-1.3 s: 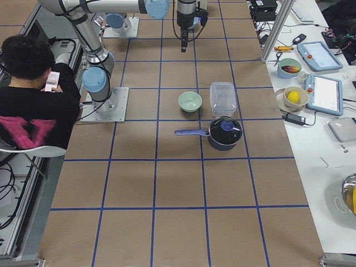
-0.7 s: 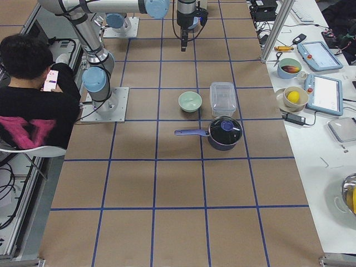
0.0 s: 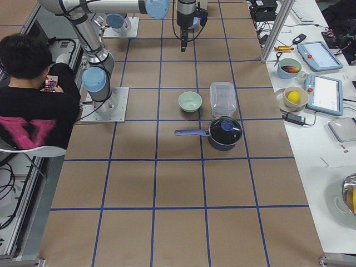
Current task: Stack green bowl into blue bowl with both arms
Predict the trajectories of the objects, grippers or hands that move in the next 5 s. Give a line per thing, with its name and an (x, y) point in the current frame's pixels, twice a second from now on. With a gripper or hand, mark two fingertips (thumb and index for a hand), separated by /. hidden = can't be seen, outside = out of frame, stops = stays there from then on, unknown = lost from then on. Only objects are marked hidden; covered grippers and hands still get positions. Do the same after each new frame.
green bowl: (190, 102) (190, 102) (190, 102) (190, 102) (190, 102) (190, 102) (190, 102) (191, 99) (192, 95) (192, 80) (192, 58)
blue bowl: (189, 22) (189, 22) (189, 22) (189, 22) (191, 23) (195, 30) (192, 43) (190, 51) (190, 54) stops
smartphone: (51, 84) (51, 84) (50, 85) (49, 85) (49, 85) (49, 85) (49, 85) (47, 85) (45, 84) stops
left gripper: (183, 52)/(183, 50) (183, 52)/(183, 50) (187, 68)/(187, 66) (192, 87)/(192, 83) (194, 103)/(195, 99) (193, 113)/(194, 109) (191, 115)/(191, 112) (190, 113)/(191, 111) (192, 107)/(192, 105) (193, 91)/(193, 89) (193, 67)/(194, 65)
right gripper: outside outside outside outside (193, 29)/(193, 27) (195, 36)/(195, 35) (193, 50)/(193, 48) (195, 52)/(195, 49) (199, 44)/(199, 41) outside outside
hand on the right: (54, 88)/(58, 85) (50, 84)/(55, 83) (50, 85)/(55, 84) (50, 87)/(55, 85) (52, 88)/(55, 85) (55, 87)/(56, 85) (55, 88)/(56, 85) (53, 86)/(55, 83) (50, 84)/(51, 81) stops
hand on the left: outside outside outside outside outside outside outside outside (44, 98)/(49, 97) (44, 96)/(46, 94) (44, 94)/(41, 88)

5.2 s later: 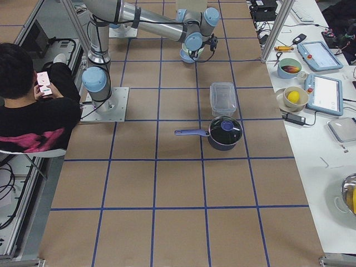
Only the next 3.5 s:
smartphone: (44, 84) (47, 81) (49, 77) (46, 74) stops
left gripper: (194, 57)/(194, 55) (193, 58)/(193, 56) (192, 58)/(193, 56) (194, 57)/(194, 54) (195, 55)/(196, 53) (193, 54)/(194, 51) (191, 52)/(191, 49) (189, 51)/(189, 48)
hand on the right: (48, 86)/(51, 83) (53, 83)/(54, 80) (54, 80)/(56, 77) (49, 74)/(52, 74) (43, 69)/(48, 71) (43, 69)/(48, 71) (44, 71)/(50, 72) (45, 72)/(51, 72)
hand on the left: (43, 93)/(38, 86) (42, 88)/(40, 82) (40, 83)/(41, 80) (38, 79)/(39, 78) (36, 74)/(37, 77) outside outside outside

